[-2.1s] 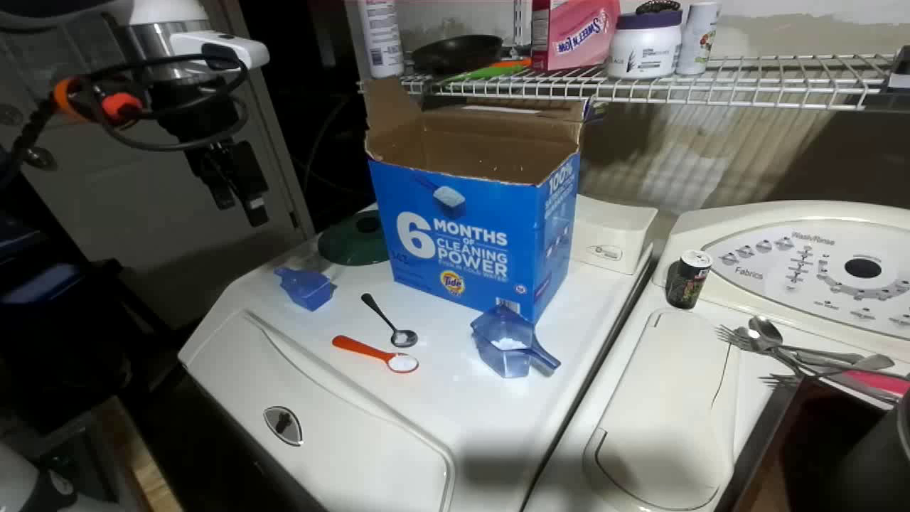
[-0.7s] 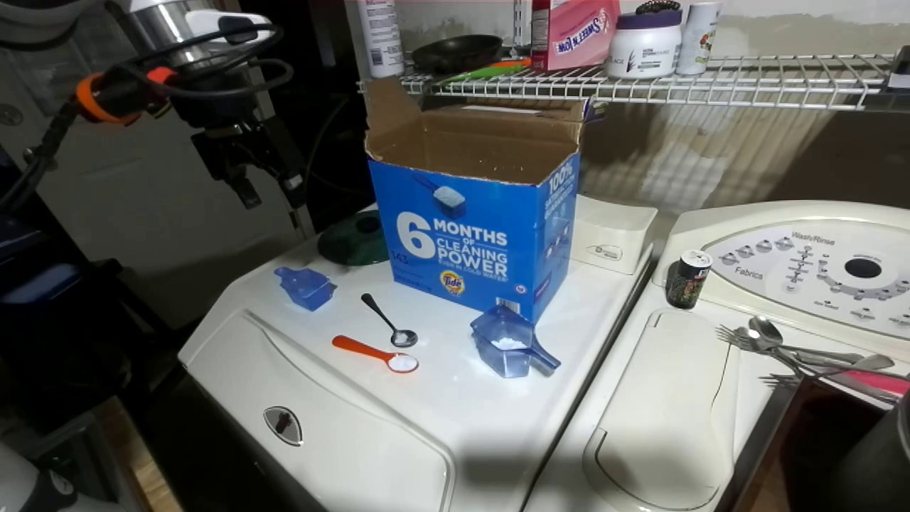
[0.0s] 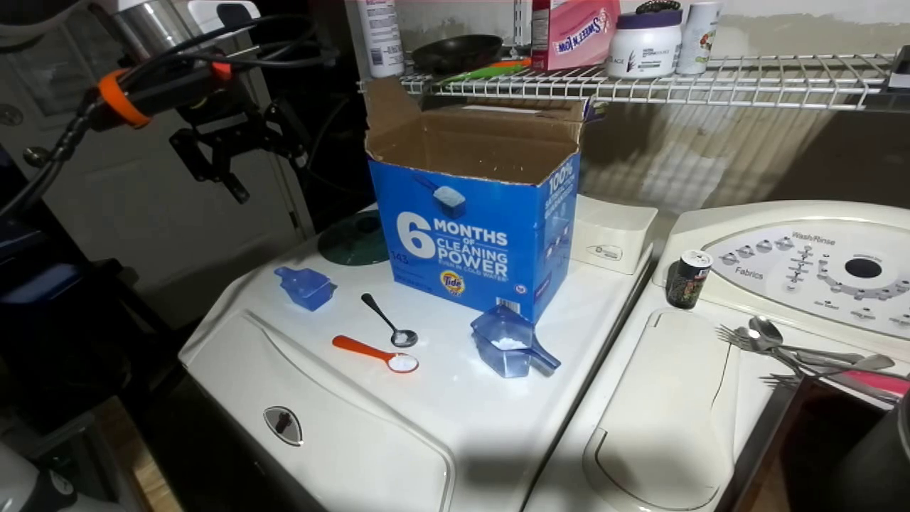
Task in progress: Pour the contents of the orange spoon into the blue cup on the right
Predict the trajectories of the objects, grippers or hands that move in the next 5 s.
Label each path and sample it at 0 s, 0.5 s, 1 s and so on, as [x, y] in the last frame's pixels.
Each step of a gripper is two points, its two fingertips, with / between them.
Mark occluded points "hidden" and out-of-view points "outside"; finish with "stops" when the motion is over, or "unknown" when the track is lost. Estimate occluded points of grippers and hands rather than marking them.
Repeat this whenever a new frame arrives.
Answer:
gripper: [307, 182]/[250, 199] [297, 188]/[238, 209] [293, 189]/[232, 212] [304, 219]/[244, 246] [333, 228]/[281, 262] [339, 257]/[288, 292] [340, 261]/[289, 296] [336, 277]/[290, 313] [348, 308]/[306, 345] [367, 323]/[331, 362] [373, 332]/[348, 365]

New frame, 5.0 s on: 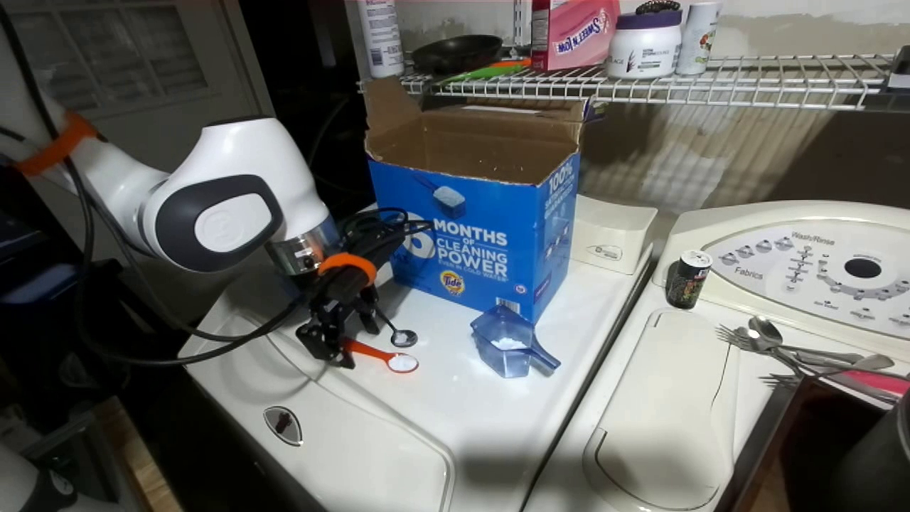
orange spoon: [377, 354] [377, 354] [381, 351] [385, 347] [389, 360] [399, 359] [413, 344] [427, 330] [431, 327] [435, 328] [443, 318]
gripper: [373, 332]/[348, 365] [375, 336]/[351, 369] [374, 342]/[366, 355] [375, 343]/[369, 351] [378, 350]/[371, 359] [388, 370]/[381, 379] [405, 354]/[398, 363] [415, 327]/[410, 337] [417, 324]/[412, 334] [421, 326]/[416, 336] [429, 315]/[425, 325]

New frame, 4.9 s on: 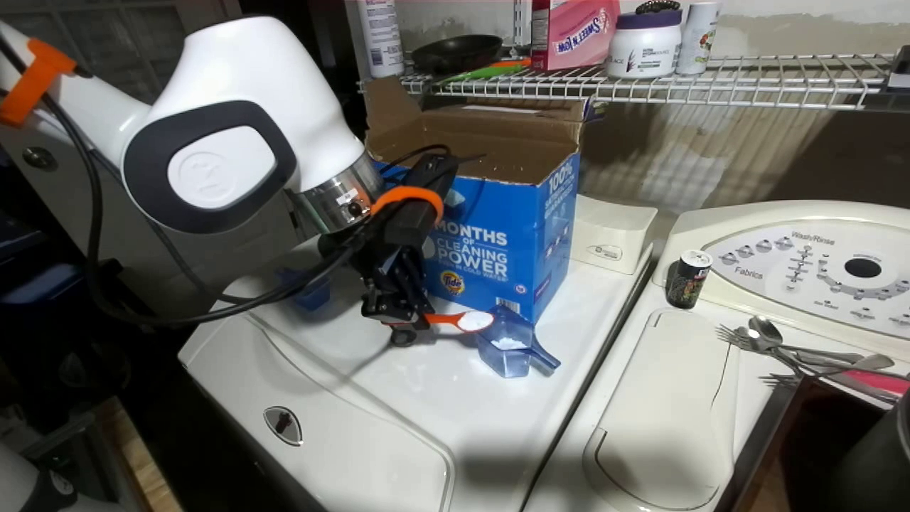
orange spoon: [442, 320] [446, 302] [446, 296] [450, 294] [454, 293] [456, 289] [453, 284] [452, 282] [454, 279] [458, 283] [462, 281]
gripper: [428, 317]/[424, 327] [432, 301]/[429, 312] [432, 294]/[429, 304] [436, 294]/[434, 305] [440, 289]/[437, 300] [443, 286]/[440, 297] [440, 280]/[436, 291] [441, 277]/[437, 287] [439, 271]/[435, 282] [445, 277]/[441, 288] [447, 274]/[442, 285]

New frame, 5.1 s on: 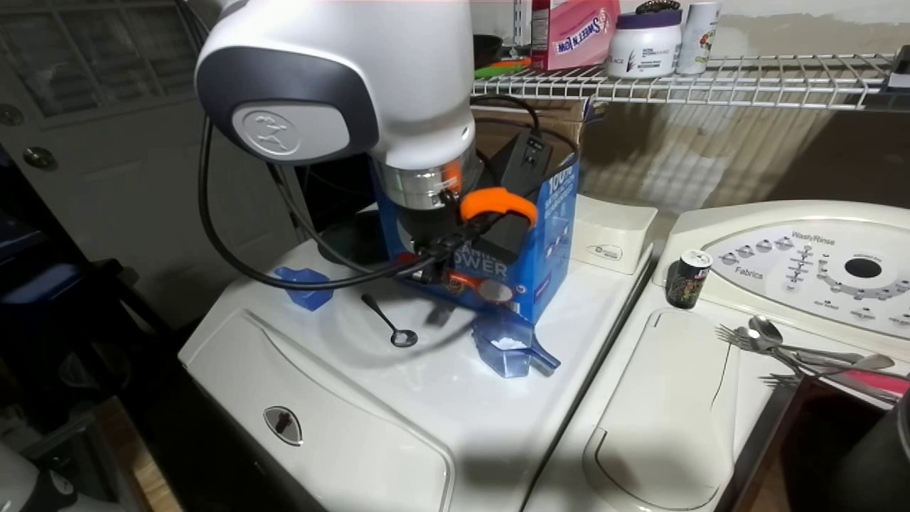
gripper: [447, 273]/[442, 284] [448, 266]/[443, 277] [444, 264]/[438, 275] [445, 264]/[439, 275] [444, 261]/[438, 272] [447, 259]/[440, 270] [447, 260]/[440, 271] [451, 260]/[445, 271] [458, 262]/[451, 273] [463, 264]/[456, 276] [467, 269]/[460, 280]

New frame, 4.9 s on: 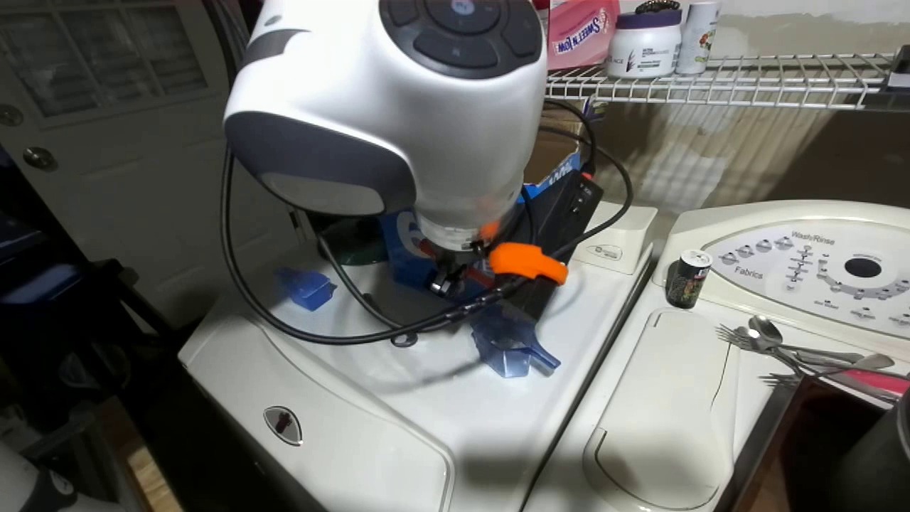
orange spoon: [476, 280] [484, 290] [493, 290] [499, 295] [488, 283] [482, 290] [478, 296] [482, 298] [486, 302] hidden hidden
gripper: [466, 267]/[460, 278] [472, 277]/[465, 288] [480, 277]/[474, 288] [479, 283]/[474, 294] [473, 275]/[467, 286] [465, 280]/[458, 290] [461, 278]/[454, 287] [464, 275]/[456, 284] [466, 269]/[457, 278] [464, 264]/[455, 274] [468, 260]/[459, 269]

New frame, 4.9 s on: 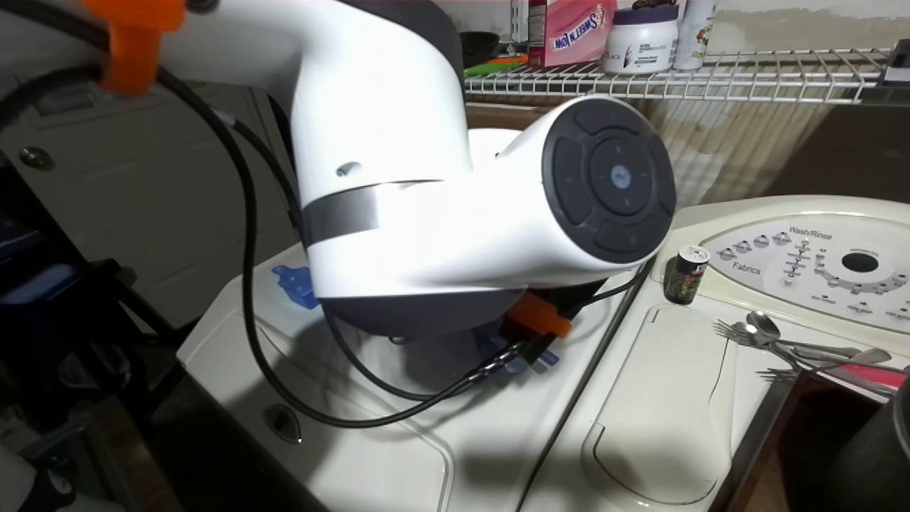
orange spoon: hidden hidden hidden hidden [477, 280] [470, 280] [467, 290] [463, 306] [446, 324] [424, 336] [402, 342]
gripper: [468, 260]/[459, 269] [468, 256]/[459, 266] [468, 249]/[459, 259] [465, 245]/[455, 254] [464, 246]/[455, 254] [463, 261]/[454, 270] [458, 274]/[450, 283] [445, 298]/[436, 307] [431, 315]/[423, 324] [414, 325]/[405, 334] [391, 332]/[383, 340]

